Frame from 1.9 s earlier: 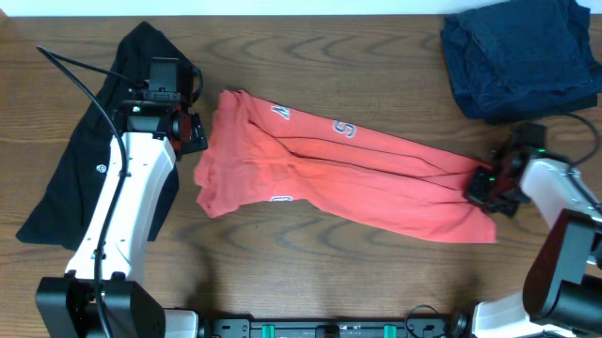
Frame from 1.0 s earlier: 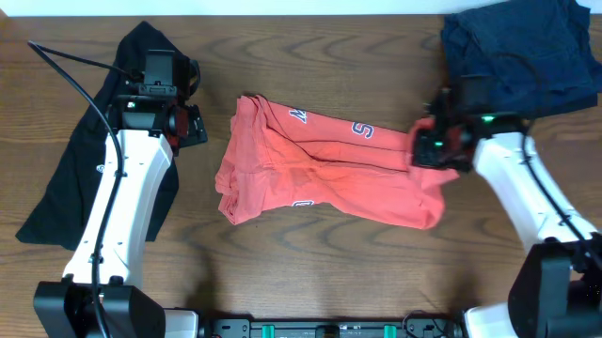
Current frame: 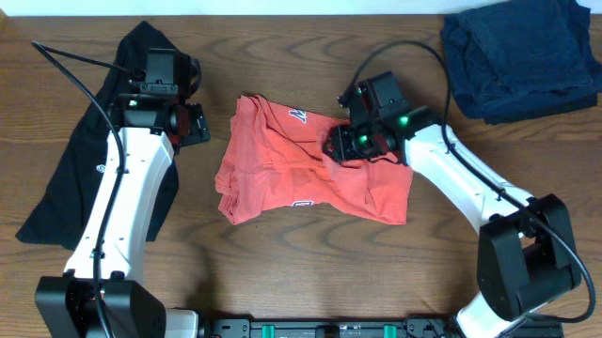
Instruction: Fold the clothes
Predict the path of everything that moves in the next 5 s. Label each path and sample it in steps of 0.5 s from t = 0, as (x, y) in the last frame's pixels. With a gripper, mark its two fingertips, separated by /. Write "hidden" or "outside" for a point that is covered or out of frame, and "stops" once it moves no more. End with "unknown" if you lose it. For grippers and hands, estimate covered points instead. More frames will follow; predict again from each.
coral red t-shirt: (310, 161) (310, 161) (310, 161) (310, 161) (312, 161) (314, 163) (299, 164) (288, 166) (294, 168) (298, 169) (306, 171)
robot's left gripper: (137, 137)/(187, 127) (137, 137)/(187, 127) (200, 156)/(243, 153) (215, 178)/(254, 178) (225, 179)/(258, 178) (245, 185)/(247, 185) (222, 175)/(223, 175) (212, 171)/(213, 171) (225, 154)/(226, 154) (240, 154)/(240, 154) (263, 144)/(264, 144)
robot's right gripper: (321, 149)/(343, 147) (336, 166)/(360, 163) (354, 161)/(379, 159) (361, 159)/(386, 157) (365, 157)/(390, 155) (368, 153)/(393, 151) (373, 137)/(374, 137) (357, 157)/(357, 157) (357, 172)/(357, 172) stops

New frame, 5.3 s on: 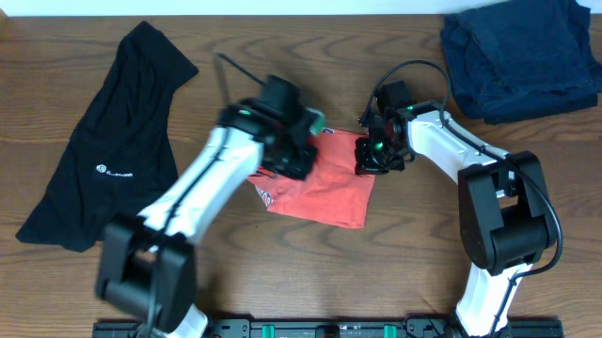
coral red t-shirt: (317, 175) (320, 177) (317, 176) (313, 174) (313, 174) (313, 174) (315, 173) (322, 171) (329, 169) (337, 163) (339, 161)
robot's left gripper: (313, 172)/(314, 173) (325, 186)/(334, 190) (309, 146)/(348, 160) (184, 84)/(233, 82) (150, 91)/(199, 82) (154, 96)/(202, 87) (155, 98)/(202, 89) (153, 99)/(201, 90) (147, 96)/(195, 87) (107, 105)/(154, 88) (106, 105)/(154, 88)
robot's right gripper: (356, 171)/(356, 171) (360, 168)/(360, 168) (359, 165)/(359, 165) (350, 132)/(366, 130) (280, 141)/(307, 114) (283, 155)/(299, 137) (296, 140)/(296, 140) (349, 120)/(360, 117) (324, 125)/(349, 111) (274, 177)/(292, 154) (283, 168)/(297, 150)

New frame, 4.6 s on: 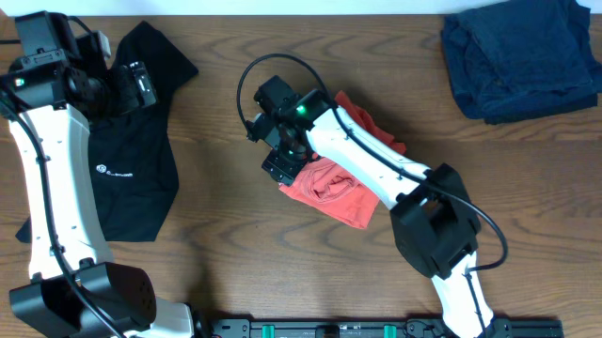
coral red t-shirt: (339, 161) (339, 161) (339, 161) (339, 161) (339, 161) (339, 161) (348, 166) (358, 170) (364, 173) stops
robot's right gripper: (277, 177)/(295, 154) (282, 167)/(296, 150) (282, 169)/(290, 159) (279, 152)/(279, 152) (273, 157)/(281, 148) (276, 167)/(279, 162) (291, 164)/(291, 164) (364, 157)/(364, 157) (382, 199)/(389, 197) (390, 177)/(414, 176) (371, 143)/(392, 138)

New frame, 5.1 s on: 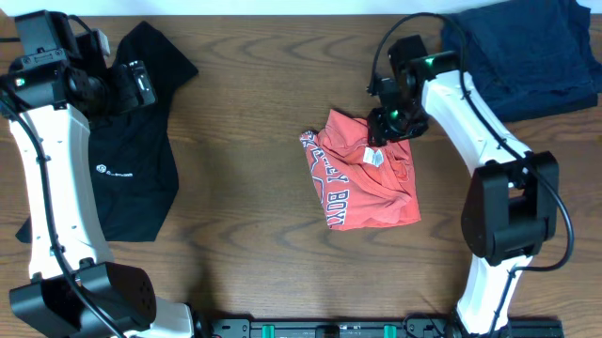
coral red t-shirt: (364, 173) (364, 173) (382, 171) (382, 171) (377, 171) (365, 163) (372, 115) (395, 43) (464, 13) (502, 18) (521, 31)
robot's right gripper: (369, 145)/(387, 140) (377, 137)/(377, 137) (413, 153)/(427, 151) (407, 151)/(445, 160) (394, 172)/(423, 181) (389, 172)/(390, 172) (386, 101)/(387, 101) (424, 13)/(425, 14) outside outside (545, 47)/(557, 61)

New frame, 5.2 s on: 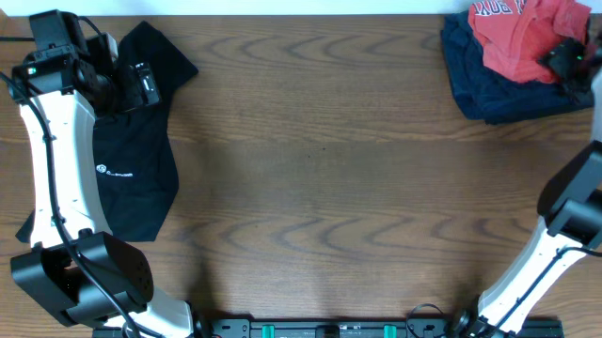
robot's right gripper: (552, 63)/(576, 92) (575, 41)/outside outside (508, 32)/(549, 39) outside outside outside (428, 74)/(481, 31) (427, 161)/(482, 142) (424, 189)/(475, 175) (423, 196)/(473, 184)

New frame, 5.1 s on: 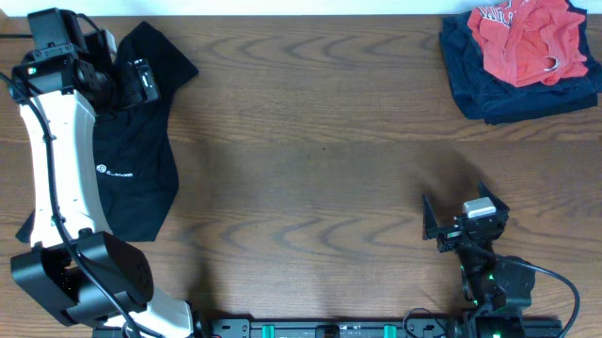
robot's left gripper: (109, 100)/(155, 85) (109, 100)/(155, 85) (109, 100)/(155, 85) (111, 99)/(157, 85) (116, 71)/(171, 65) (135, 146)/(188, 142) (146, 178)/(197, 175) (150, 187)/(201, 185) stops

